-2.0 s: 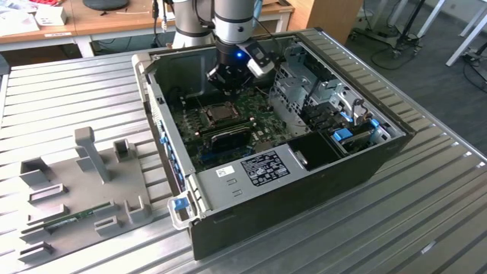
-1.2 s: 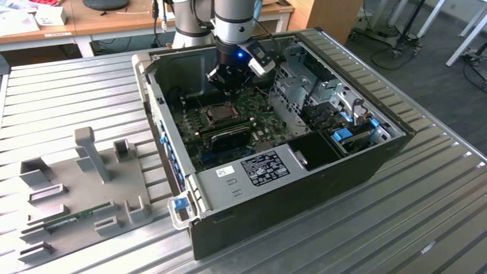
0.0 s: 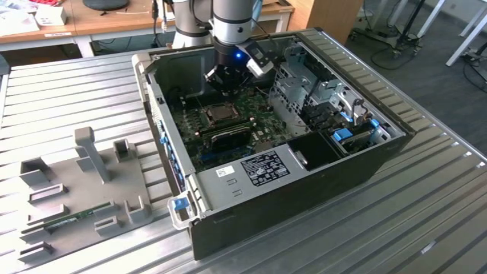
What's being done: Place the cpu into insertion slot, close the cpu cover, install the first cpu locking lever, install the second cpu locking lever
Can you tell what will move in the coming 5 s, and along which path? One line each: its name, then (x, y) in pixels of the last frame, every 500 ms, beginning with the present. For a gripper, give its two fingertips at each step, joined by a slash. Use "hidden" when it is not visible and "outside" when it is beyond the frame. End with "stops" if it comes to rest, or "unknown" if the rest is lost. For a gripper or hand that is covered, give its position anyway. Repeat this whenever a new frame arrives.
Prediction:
gripper: (230, 100)/(230, 100) (227, 101)/(227, 101) (226, 101)/(226, 101) (226, 101)/(226, 101) (226, 101)/(226, 101) (225, 102)/(225, 102) (225, 102)/(225, 102) (222, 103)/(222, 103) (219, 105)/(219, 105) (215, 107)/(215, 107) (215, 107)/(215, 107)

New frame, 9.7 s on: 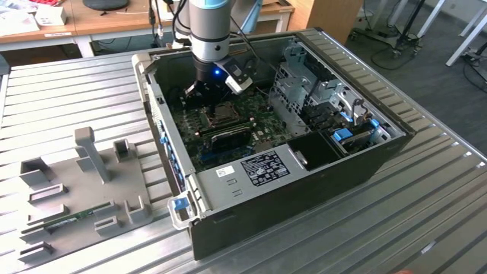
gripper: (213, 114)/(213, 114) (213, 114)/(213, 114) (213, 112)/(213, 113) (213, 111)/(213, 111) (213, 110)/(213, 110) (214, 110)/(214, 110) (217, 109)/(217, 109) (221, 108)/(221, 108) stops

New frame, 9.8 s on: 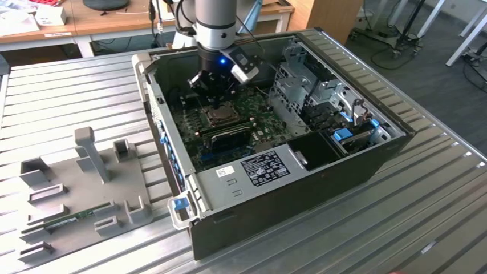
gripper: (218, 106)/(217, 106) (216, 106)/(216, 106) (216, 106)/(216, 106) (214, 107)/(214, 107) (211, 108)/(211, 108) stops

